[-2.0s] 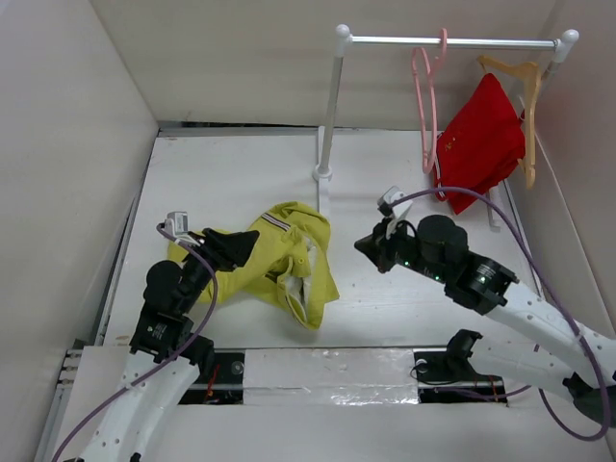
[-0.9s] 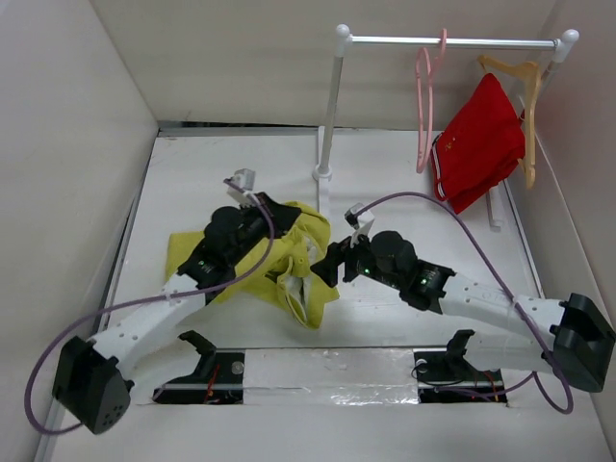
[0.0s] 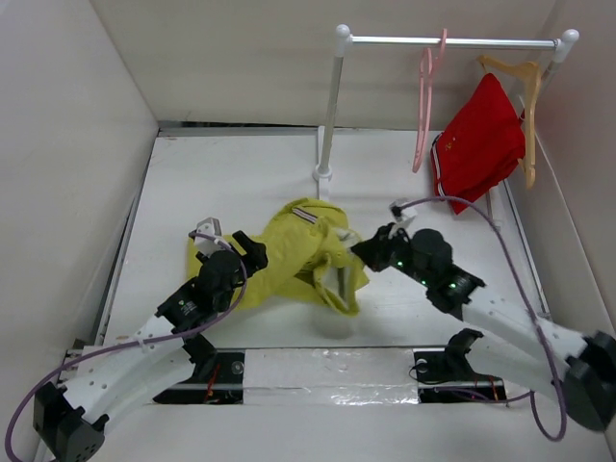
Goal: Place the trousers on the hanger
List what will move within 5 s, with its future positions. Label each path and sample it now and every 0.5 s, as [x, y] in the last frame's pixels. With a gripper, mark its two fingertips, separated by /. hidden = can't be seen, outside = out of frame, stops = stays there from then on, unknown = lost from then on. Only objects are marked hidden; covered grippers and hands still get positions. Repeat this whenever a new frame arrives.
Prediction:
yellow-green trousers: [290, 256] [333, 282] [335, 279] [337, 279] [339, 278] [340, 277] [344, 271] [359, 242] [361, 247] [357, 249] [332, 249]
robot's left gripper: [239, 255]/[262, 245] [242, 263]/[266, 253] [251, 283]/[275, 274] [269, 276]/[271, 275] [257, 216]/[261, 215] [250, 225]/[255, 222] [250, 227]/[259, 222] [246, 229]/[259, 223] [276, 246]/[297, 242] [285, 237]/[288, 237] [247, 198]/[250, 197]
robot's right gripper: [352, 245]/[352, 245] [422, 248]/[430, 249] [372, 250]/[372, 250] [308, 352]/[313, 316] [280, 366]/[288, 330] [272, 365]/[280, 334] [277, 308]/[277, 308] [332, 167]/[332, 167] [336, 179]/[336, 179] [339, 187]/[339, 187] [340, 194]/[340, 194]

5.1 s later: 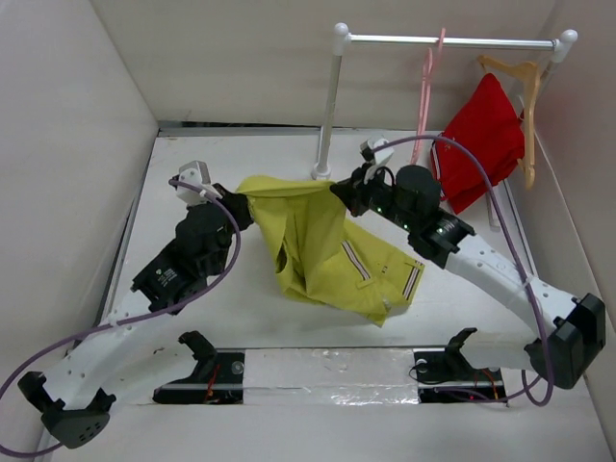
yellow-green trousers: [327, 249] [307, 252] [303, 256] [303, 257] [301, 244] [320, 226] [330, 265] [328, 270] [324, 264] stops
robot's left gripper: [240, 194]/[243, 193] [223, 202]/[226, 201] [220, 215]/[223, 214] [224, 214]/[227, 213] [203, 188]/[207, 186] [138, 147]/[142, 144] [201, 159]/[204, 158] [232, 178]/[255, 171] [204, 250]/[219, 235] [186, 273]/[201, 250] [172, 257]/[186, 239]
robot's right gripper: [334, 185]/[334, 185] [340, 240]/[357, 227] [330, 255]/[344, 246] [323, 260]/[327, 257] [360, 221]/[360, 221] [453, 189]/[453, 189] [413, 210]/[413, 210] [461, 213]/[476, 219] [383, 219]/[383, 219] [356, 243]/[363, 238] [366, 244]/[372, 239]

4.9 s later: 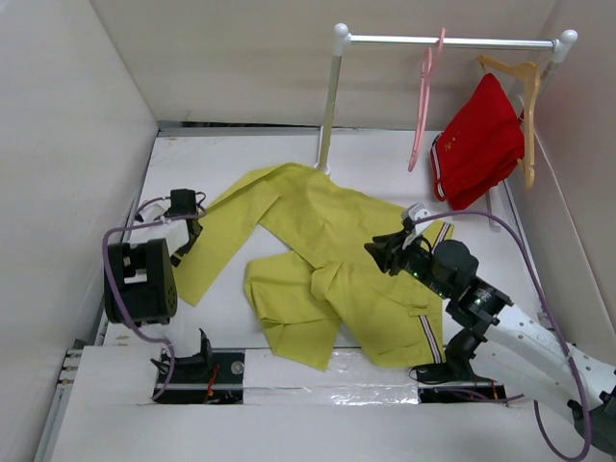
yellow-green trousers: [324, 264] [324, 262] [322, 258] [322, 258] [322, 258] [322, 258] [330, 254] [356, 238] stops
robot's left gripper: [173, 259]/[187, 238] [174, 227]/[176, 225] [141, 178]/[144, 177] [198, 170]/[219, 156] [287, 248]/[311, 245] [267, 256]/[292, 253] [256, 255]/[281, 251] [253, 255]/[280, 250] [222, 245]/[240, 231] [198, 245]/[206, 224] [188, 228]/[195, 214]
robot's right gripper: [365, 243]/[371, 238] [368, 243]/[375, 237] [371, 241]/[378, 237] [388, 235]/[408, 232] [432, 245]/[457, 257] [426, 246]/[442, 257] [452, 244]/[452, 244] [486, 213]/[495, 220] [422, 237]/[422, 237] [359, 263]/[359, 263] [359, 265]/[360, 263]

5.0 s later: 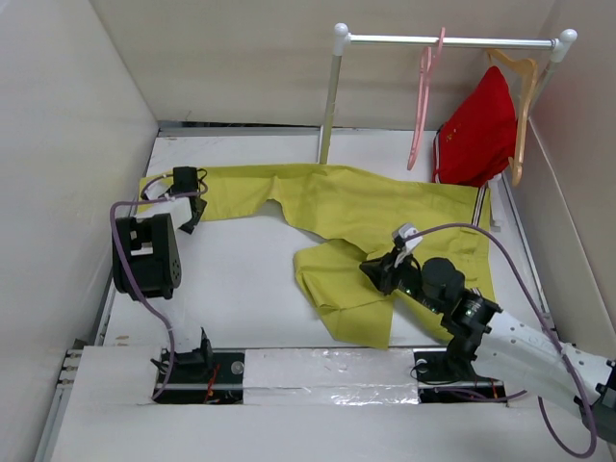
robot's left gripper: [188, 227]/[195, 213] [179, 218]/[181, 216] [151, 205]/[167, 190] [223, 174]/[231, 167] [235, 210]/[241, 206] [235, 212]/[241, 208] [243, 213]/[250, 208] [299, 218]/[309, 217] [285, 323]/[299, 321] [283, 330]/[303, 325] [289, 315]/[298, 312]
robot's right gripper: [360, 264]/[361, 263] [360, 275]/[365, 270] [346, 284]/[354, 276] [298, 299]/[306, 288] [301, 294]/[309, 285] [301, 280]/[301, 280] [349, 251]/[349, 251] [353, 273]/[366, 264] [361, 268]/[362, 268] [362, 271]/[364, 270] [360, 274]/[362, 273]

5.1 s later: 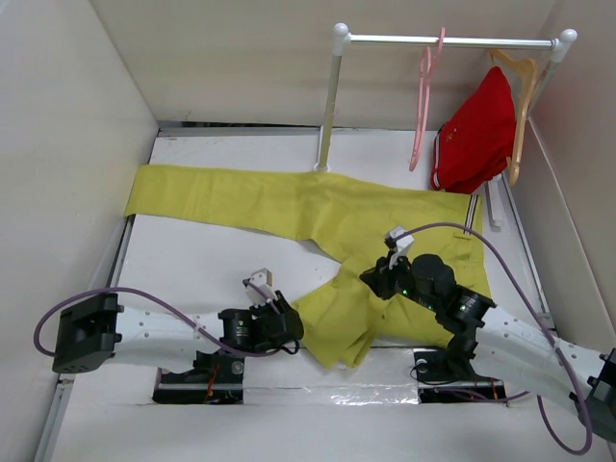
yellow-green trousers: [348, 247] [343, 245] [335, 243] [328, 246] [324, 249] [321, 249] [321, 249] [322, 247] [322, 241] [324, 234] [324, 233]
robot's left gripper: [291, 314]/[297, 312] [254, 235]/[257, 234] [144, 207]/[147, 204] [91, 197]/[94, 194] [105, 237]/[117, 224] [257, 223]/[271, 219] [276, 283]/[301, 287] [293, 277]/[303, 281] [298, 239]/[301, 239] [285, 207]/[288, 206] [288, 203]/[291, 202]
robot's right gripper: [360, 275]/[362, 274] [382, 254]/[386, 253] [401, 249]/[406, 248] [411, 250]/[416, 250] [413, 249]/[435, 253] [432, 250]/[454, 260] [454, 256]/[474, 273] [467, 258]/[467, 258] [474, 211]/[474, 211] [433, 239]/[455, 249] [442, 246]/[462, 262]

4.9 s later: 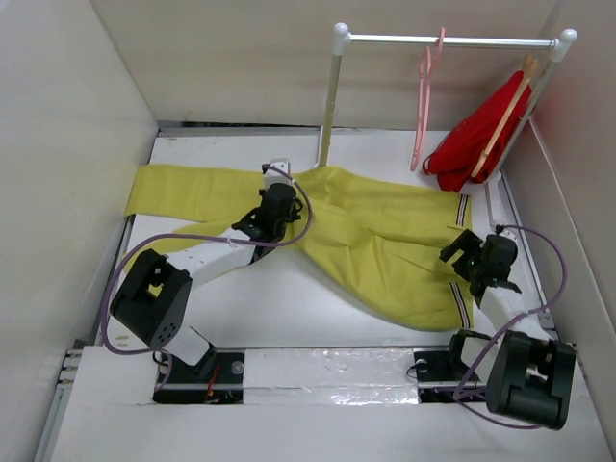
robot's left gripper: [287, 200]/[290, 200] [289, 207]/[292, 207] [289, 208]/[292, 208] [290, 180]/[296, 180] [267, 204]/[296, 200] [224, 270]/[232, 259] [204, 292]/[212, 273] [208, 272]/[209, 269] [186, 225]/[187, 223] [133, 166]/[135, 162] [150, 183]/[152, 180]
robot's right gripper: [442, 251]/[463, 268] [447, 249]/[447, 249] [464, 225]/[482, 240] [437, 233]/[455, 243] [376, 247]/[376, 247] [362, 267]/[362, 267] [365, 269]/[365, 269] [366, 273]/[366, 273] [368, 277]/[368, 277] [374, 271]/[374, 270] [382, 260]/[385, 259]

